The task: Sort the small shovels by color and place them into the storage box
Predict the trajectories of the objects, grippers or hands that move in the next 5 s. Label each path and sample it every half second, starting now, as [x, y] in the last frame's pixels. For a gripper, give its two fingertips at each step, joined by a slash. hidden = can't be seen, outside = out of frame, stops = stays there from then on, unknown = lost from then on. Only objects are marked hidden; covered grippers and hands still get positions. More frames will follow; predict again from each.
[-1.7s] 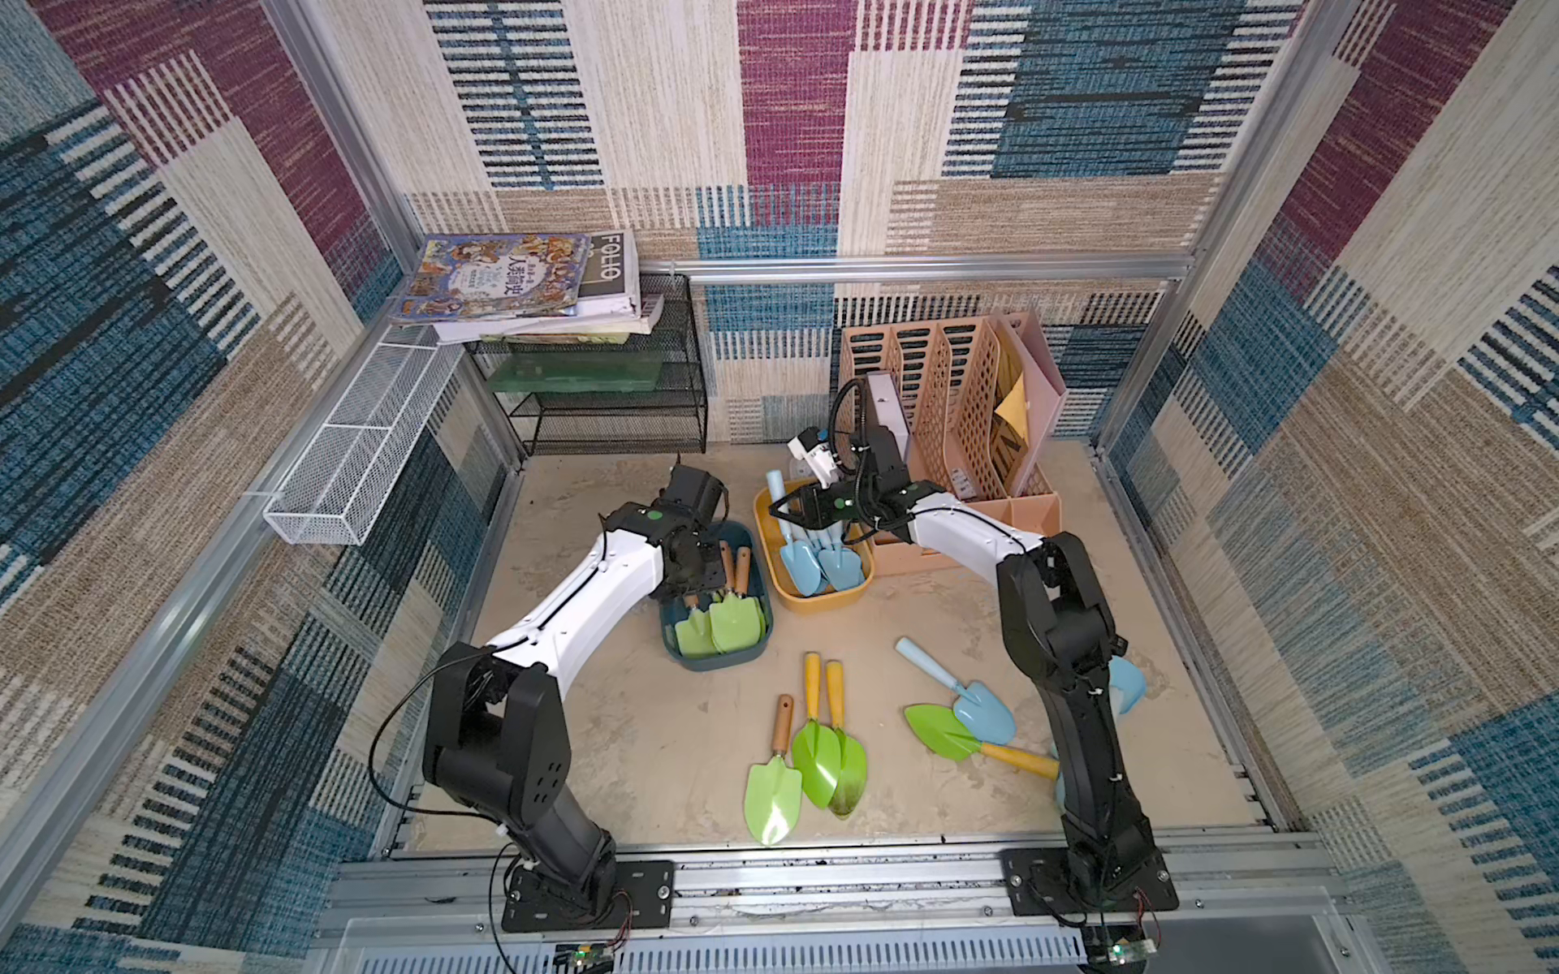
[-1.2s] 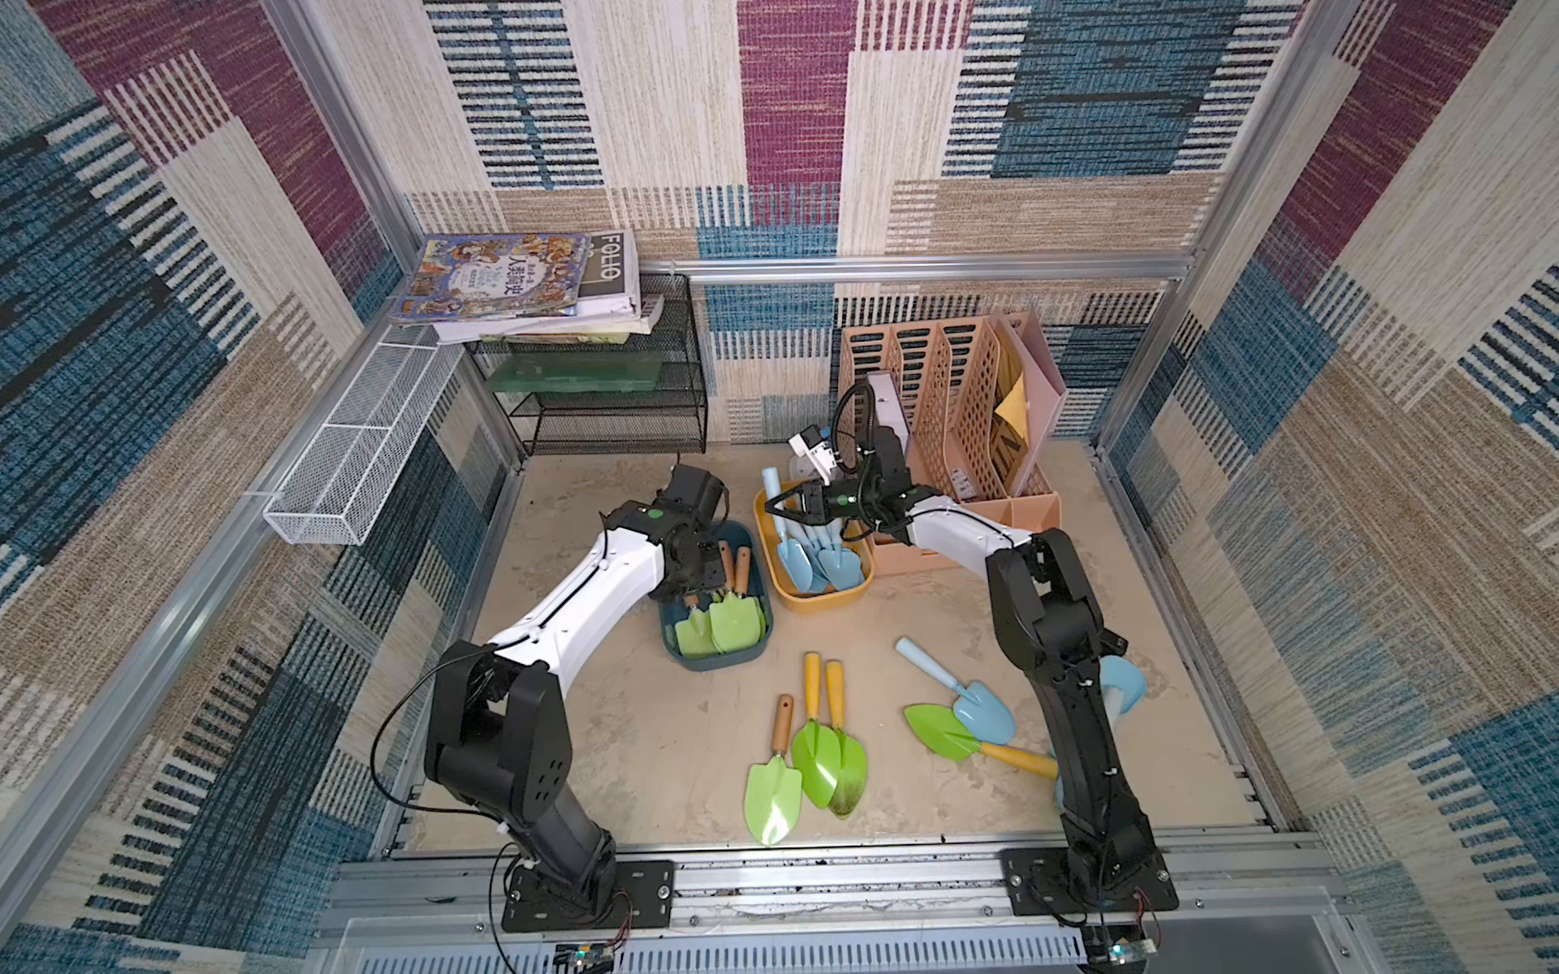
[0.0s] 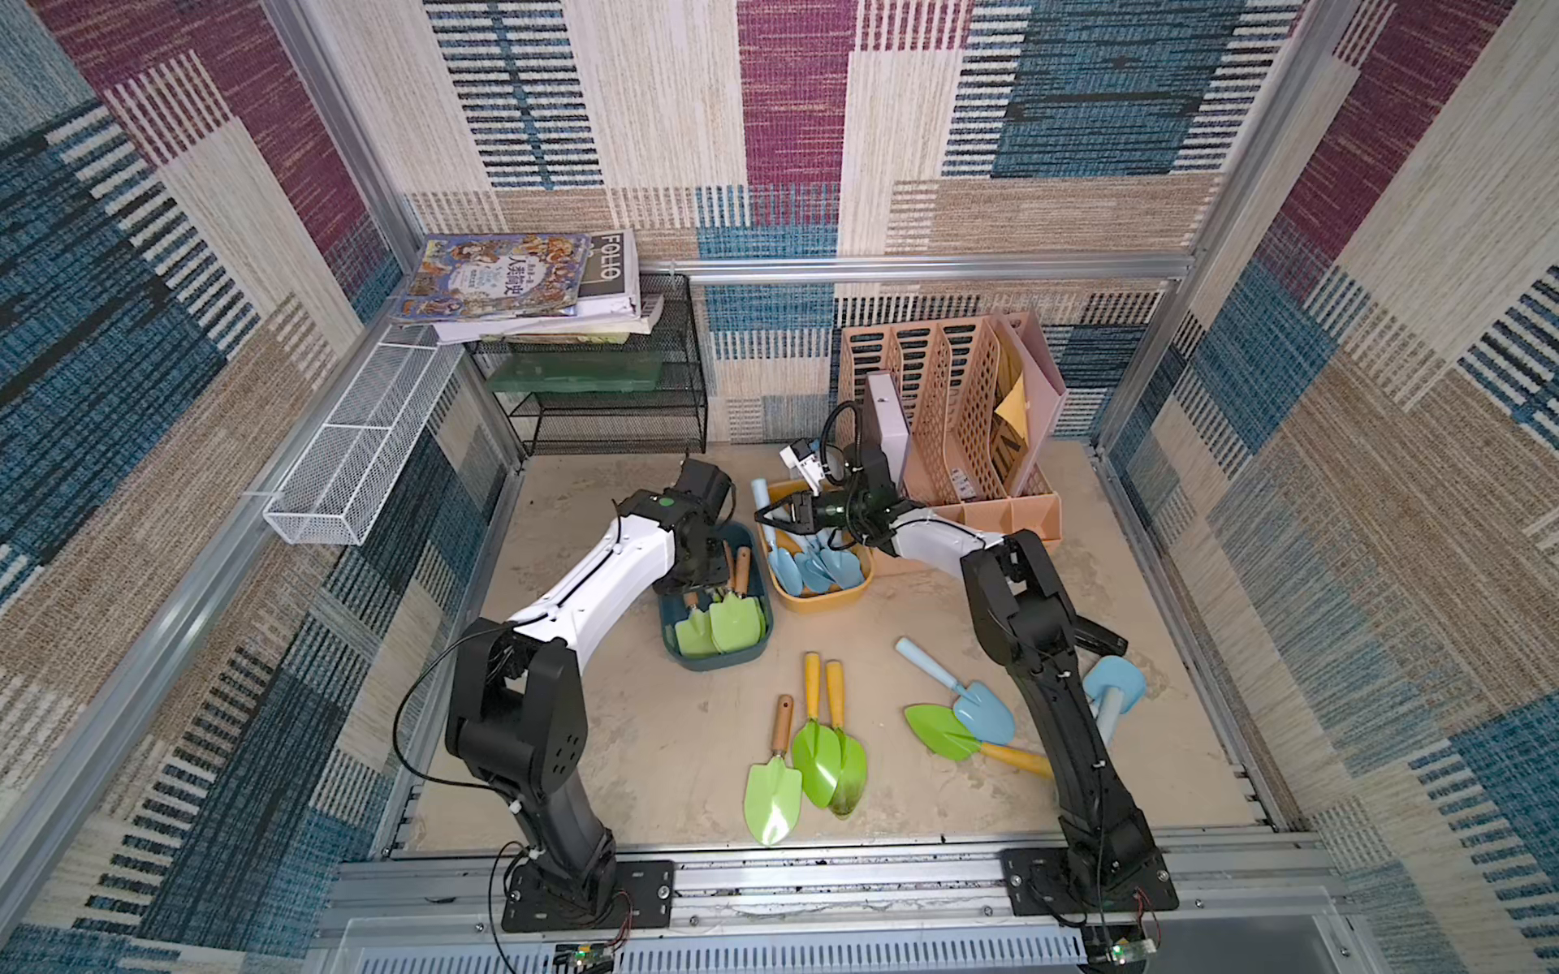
pale green shovel with wooden handle: [775, 777] [775, 777] [775, 777] [775, 777] [775, 777] [775, 777] [775, 777] [761, 773] [765, 688] [775, 600] [770, 565]
robot's left gripper: [682, 585]/[712, 578] [688, 582]/[717, 576] [688, 585]/[717, 579] [683, 588]/[713, 582] [677, 589]/[707, 583] [751, 633]/[784, 643] [772, 706]/[803, 720] [774, 724]/[794, 732] [799, 630]/[812, 633] [771, 538]/[781, 535] [757, 511]/[765, 506]
robot's right gripper: [756, 514]/[759, 513] [760, 513]/[770, 510] [762, 476]/[770, 473] [756, 496]/[763, 494] [770, 484]/[777, 483] [824, 456]/[838, 454] [879, 513]/[895, 512] [889, 521]/[905, 520] [893, 510]/[908, 509] [796, 522]/[812, 512] [747, 530]/[757, 519]

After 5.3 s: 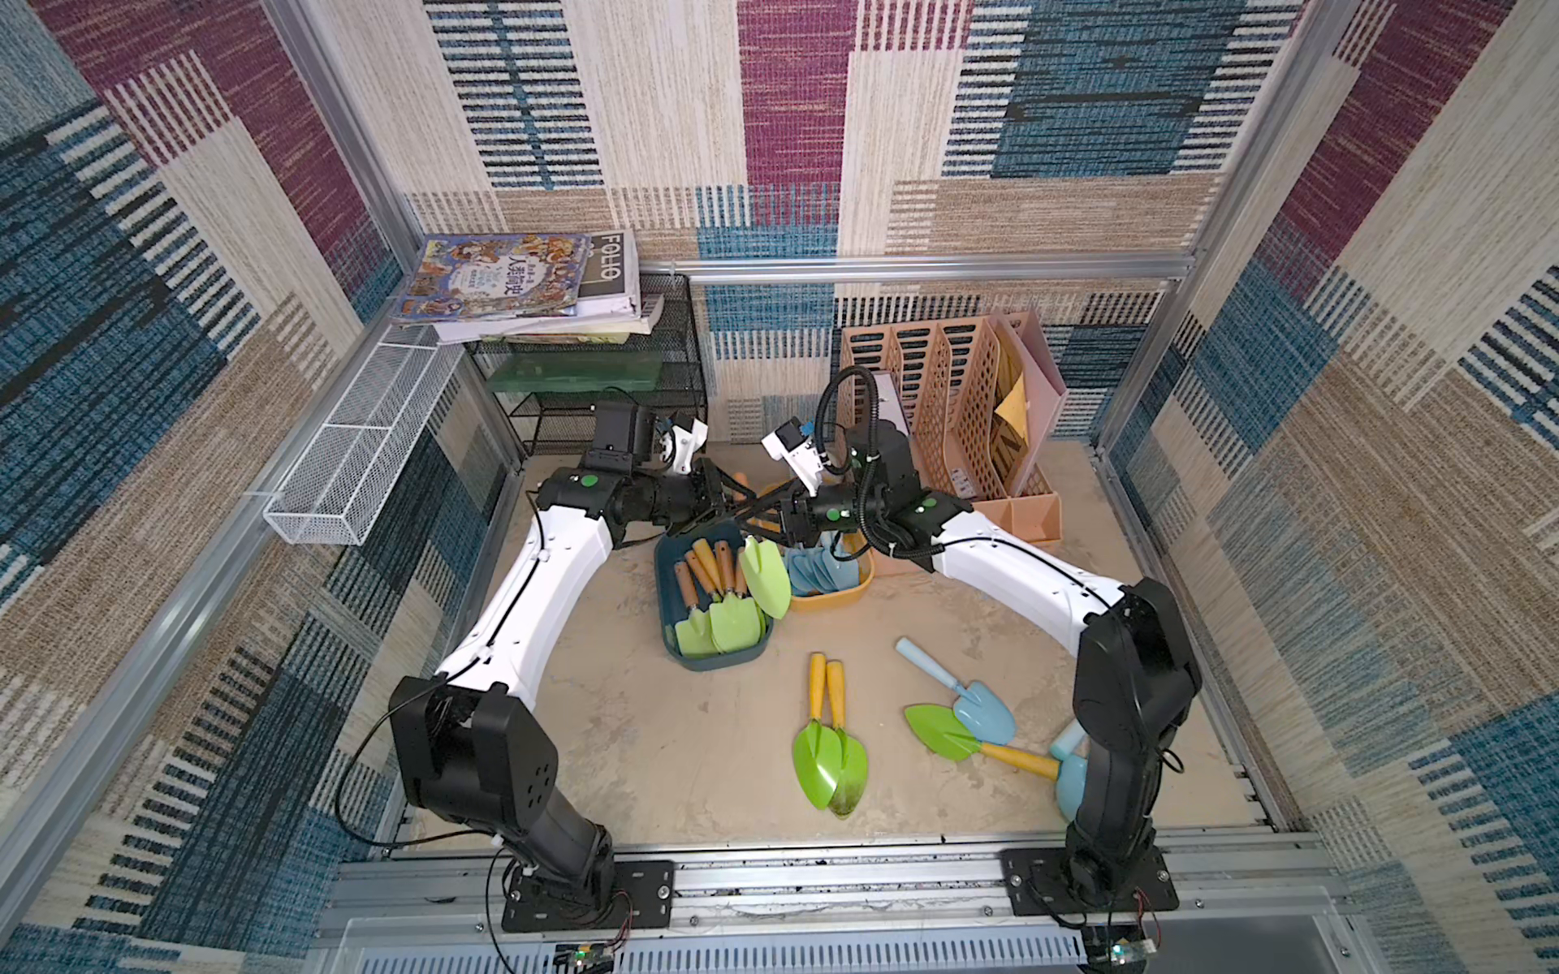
pale green shovel with wooden handle: [760, 555] [752, 546] [750, 544] [760, 539] [765, 520] [760, 522] [740, 561] [728, 590] [733, 595] stops
robot's left gripper: [747, 503]/[755, 497] [737, 490]/[747, 486] [723, 488]/[737, 484] [720, 485]/[739, 476] [710, 496]/[729, 486] [724, 492]/[741, 481] [712, 502]/[722, 497] [704, 540]/[715, 536] [729, 532]/[738, 529] [725, 556]/[749, 548] [683, 558]/[719, 552]
robot's right gripper: [735, 524]/[744, 513] [725, 521]/[733, 509] [722, 524]/[725, 518] [735, 522]/[744, 516] [732, 498]/[742, 492] [719, 511]/[728, 503] [711, 524]/[734, 507] [797, 494]/[824, 486] [814, 498]/[841, 491] stops

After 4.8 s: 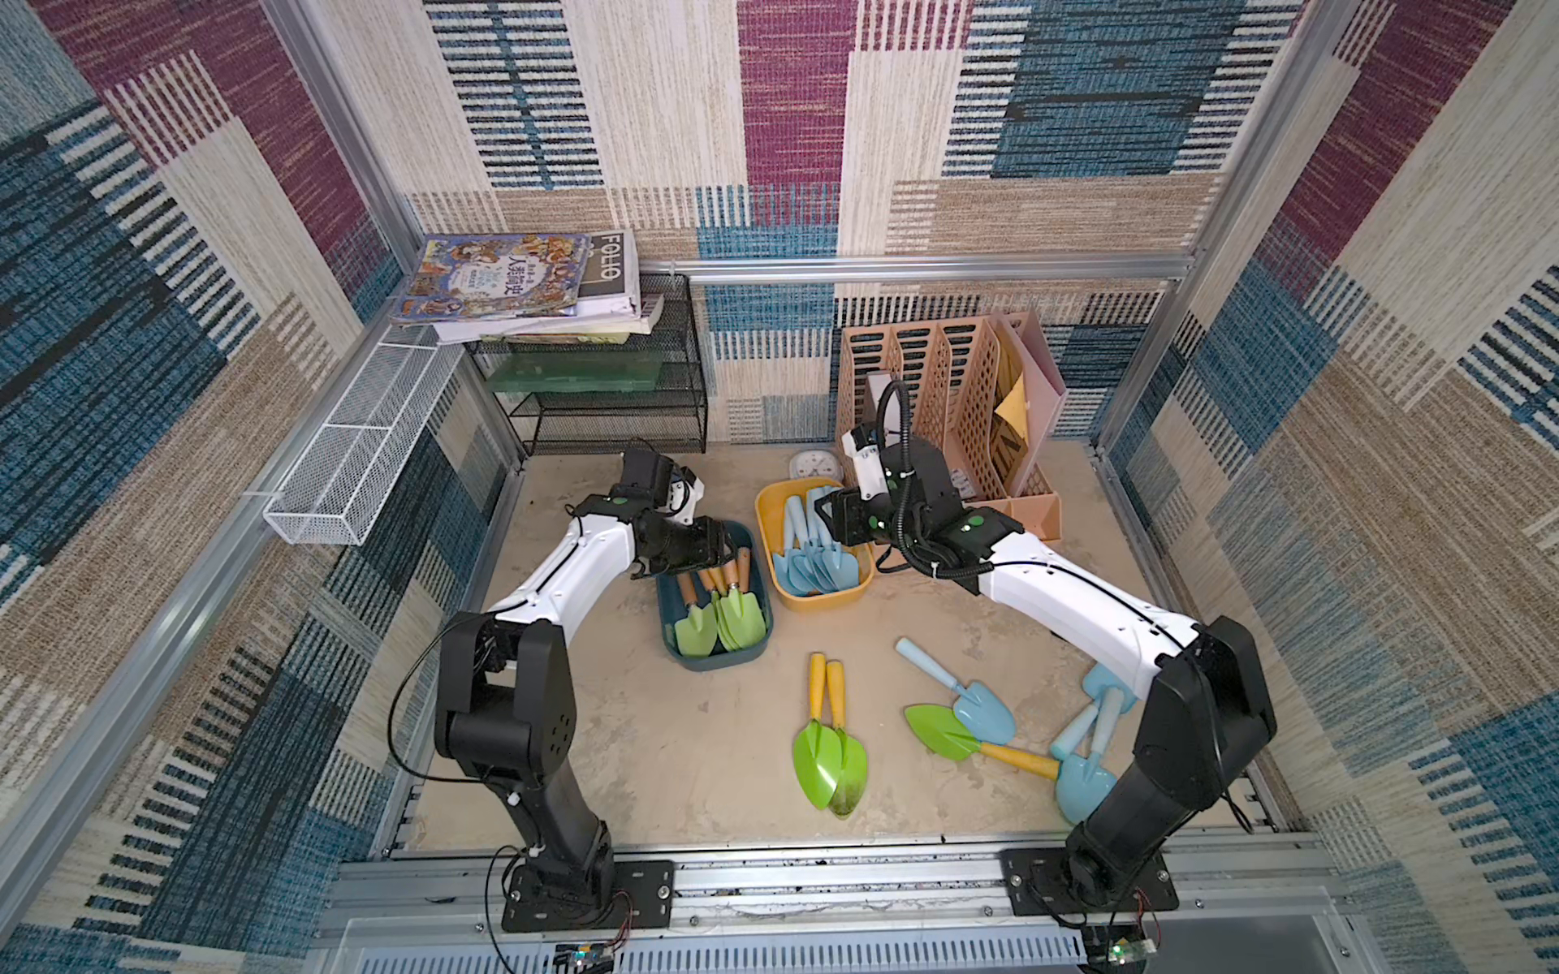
light blue shovel: [960, 694] [960, 694] [960, 694] [960, 694] [960, 694] [960, 694] [960, 694] [955, 699] [933, 628] [838, 597] [821, 573]
robot's left gripper: [704, 561]/[736, 554] [701, 557]/[720, 552] [738, 560]/[749, 557] [741, 544]/[753, 540] [696, 553]/[712, 548] [681, 562]/[700, 554] [681, 566]/[700, 558] [686, 559]/[705, 552] [706, 554]/[727, 545] [781, 522]/[803, 515] [805, 528]/[820, 524]
robot's right gripper: [816, 505]/[843, 499] [814, 504]/[841, 499] [817, 507]/[844, 501] [838, 508]/[865, 504] [881, 567]/[910, 564] [888, 626]/[922, 616] [907, 669]/[943, 657] [929, 677]/[946, 674] [922, 605]/[931, 605] [828, 573]/[831, 574] [800, 547]/[802, 547]

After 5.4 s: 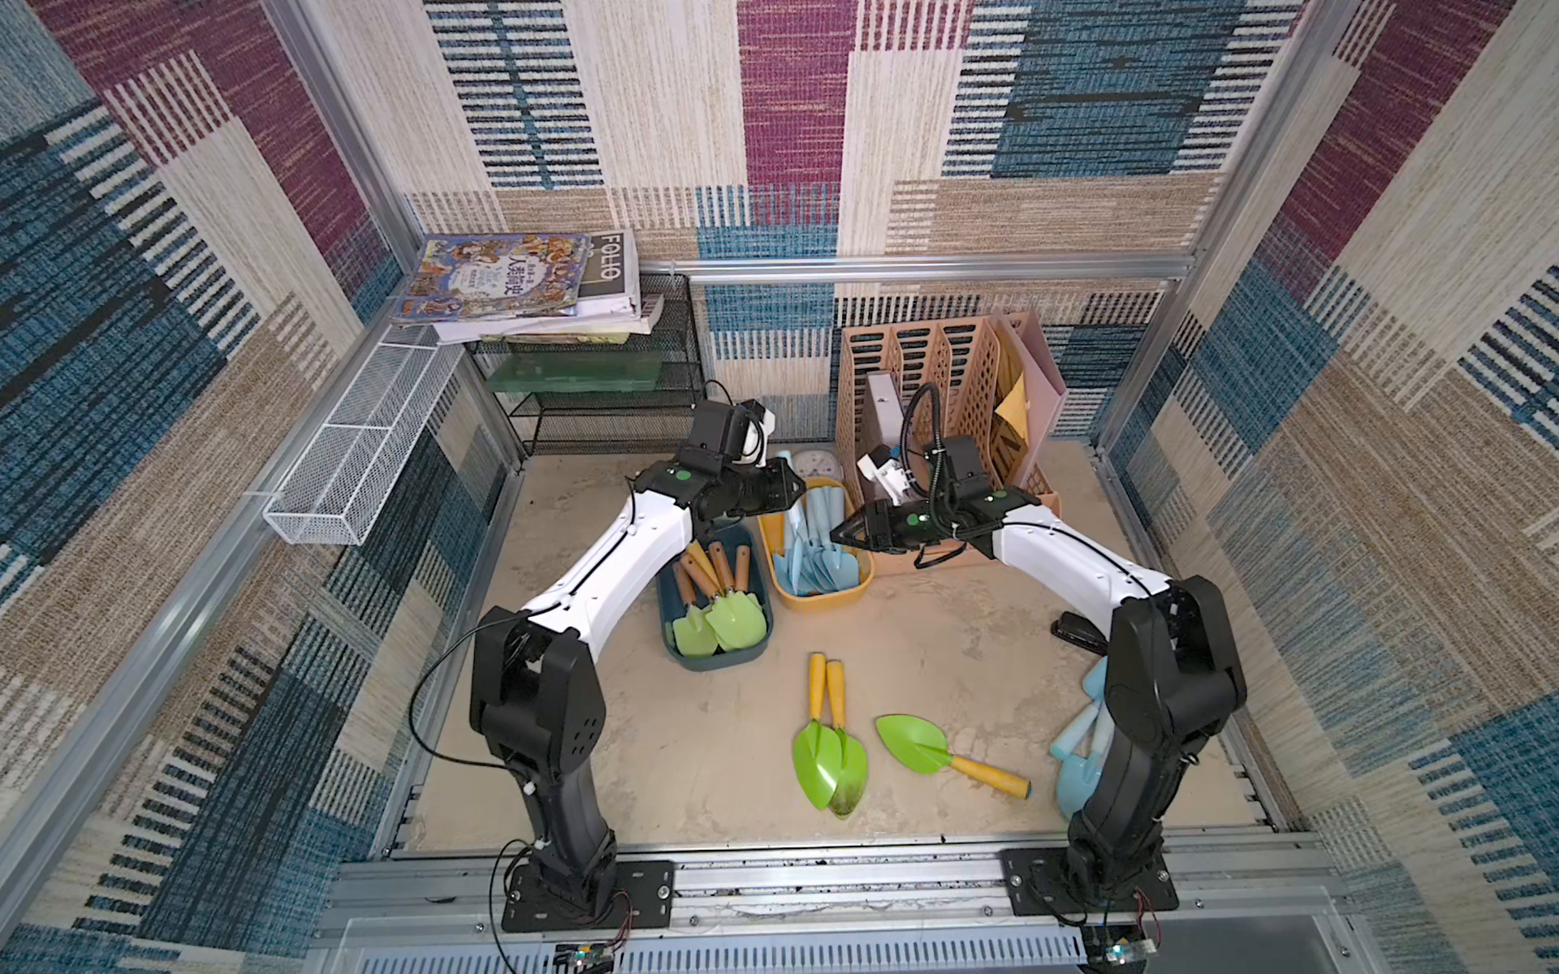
green shovel with yellow handle: [945, 755] [945, 755] [945, 755] [945, 755] [945, 755] [945, 755] [947, 744] [929, 730] stops
robot's left gripper: [793, 490]/[804, 487] [781, 471]/[792, 469] [785, 500]/[797, 498] [766, 496]/[799, 489] [735, 543]/[769, 536] [731, 535]/[765, 529] [729, 537]/[763, 530] [765, 563]/[799, 560] [835, 607]/[868, 610] [868, 644]/[911, 652] [869, 675]/[911, 680]
robot's right gripper: [830, 535]/[844, 537] [879, 557]/[898, 560] [900, 568]/[919, 572] [908, 579]/[929, 583] [911, 676]/[938, 676] [940, 804]/[965, 801] [972, 767]/[998, 774] [921, 701]/[944, 706] [931, 660]/[955, 668] [968, 641]/[994, 651] [980, 649]/[1005, 659]

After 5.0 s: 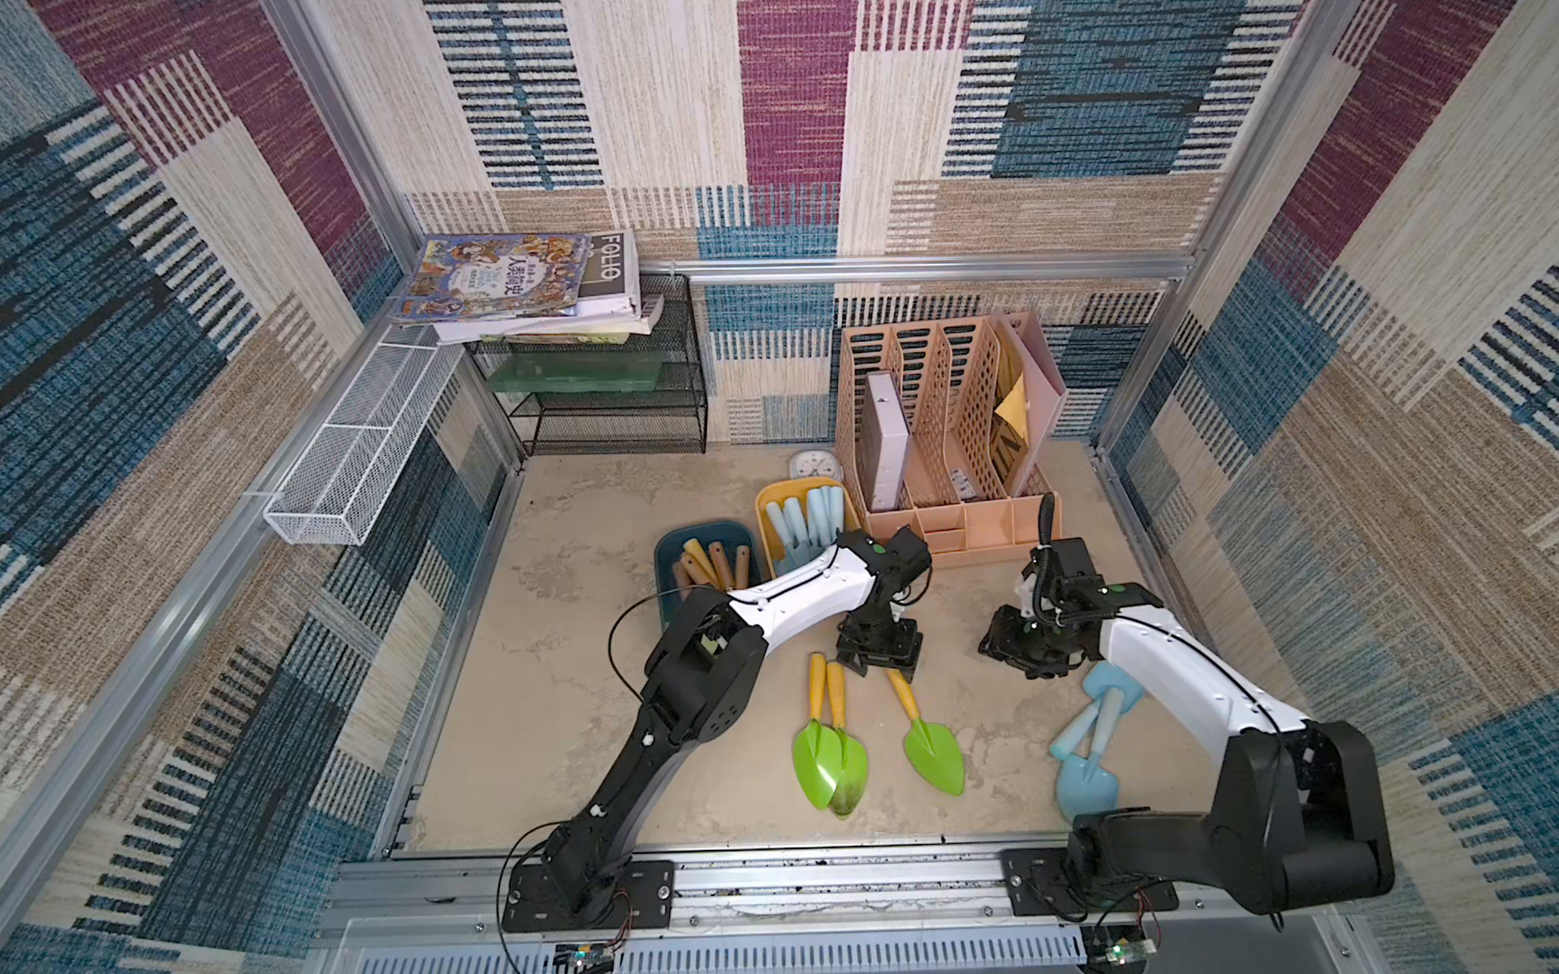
green shovel with yellow handle: [926, 728] [889, 730] [876, 672] [788, 614] [736, 594] stops
light blue shovel: [1091, 762] [1091, 762] [1091, 762] [1091, 762] [1091, 762] [1091, 762] [1091, 762] [1075, 764] [1021, 739] [948, 678] [921, 615]
light blue shovel: [1101, 704] [1101, 704] [1101, 704] [1101, 704] [1101, 704] [1101, 704] [1101, 704] [1089, 704] [1048, 694] [970, 639] [953, 622]
robot's left gripper: [869, 675]/[911, 680] [893, 691]/[900, 692] [900, 636]/[913, 636] [760, 555]/[773, 552] [711, 545]/[723, 543] [712, 563]/[739, 557] [709, 556]/[737, 547] [717, 568]/[744, 559] [721, 573]/[748, 563] [717, 582]/[744, 573] [712, 586]/[740, 576]
robot's right gripper: [980, 649]/[1005, 659] [975, 658]/[1000, 668] [978, 653]/[1003, 663] [964, 632]/[989, 639] [936, 622]/[962, 628] [951, 613]/[979, 621] [1072, 641]/[1100, 663] [1075, 709]/[1102, 738] [1028, 697]/[1045, 715] [951, 635]/[964, 644] [923, 585]/[937, 588]

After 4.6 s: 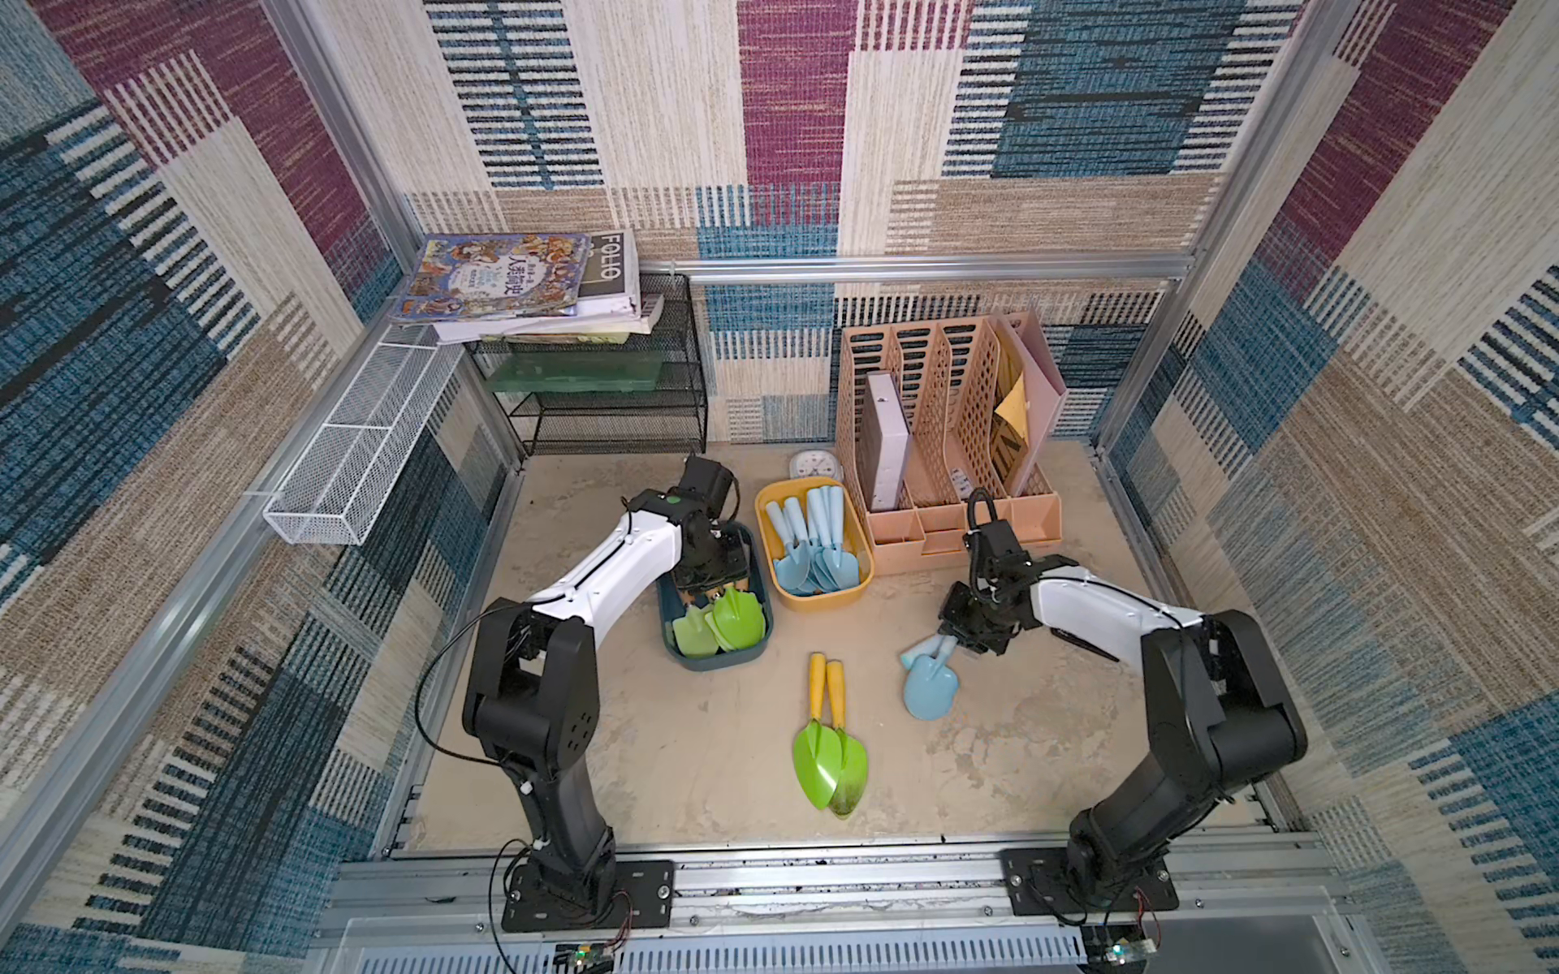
light blue shovel: [938, 670] [918, 606] [869, 555] [838, 539] stops
green shovel with yellow handle: [816, 738] [816, 738] [816, 738] [816, 738] [816, 738] [816, 738] [816, 738] [804, 726] [799, 645] [807, 603] [807, 574]
robot's left gripper: [716, 583]/[744, 574] [711, 585]/[739, 576] [701, 588]/[731, 578] [694, 589]/[724, 581] [691, 591]/[729, 581] [790, 635]/[825, 642] [801, 697]/[832, 707] [806, 723]/[813, 725] [801, 616]/[810, 615] [815, 584]/[822, 583] [794, 569]/[825, 564]
robot's right gripper: [943, 630]/[955, 639] [917, 566]/[930, 569] [845, 467]/[857, 467] [823, 509]/[835, 507] [817, 506]/[845, 499] [887, 500]/[919, 499] [910, 544]/[942, 545] [891, 562]/[921, 562] [852, 542]/[872, 545] [802, 525]/[817, 525] [794, 509]/[802, 510]

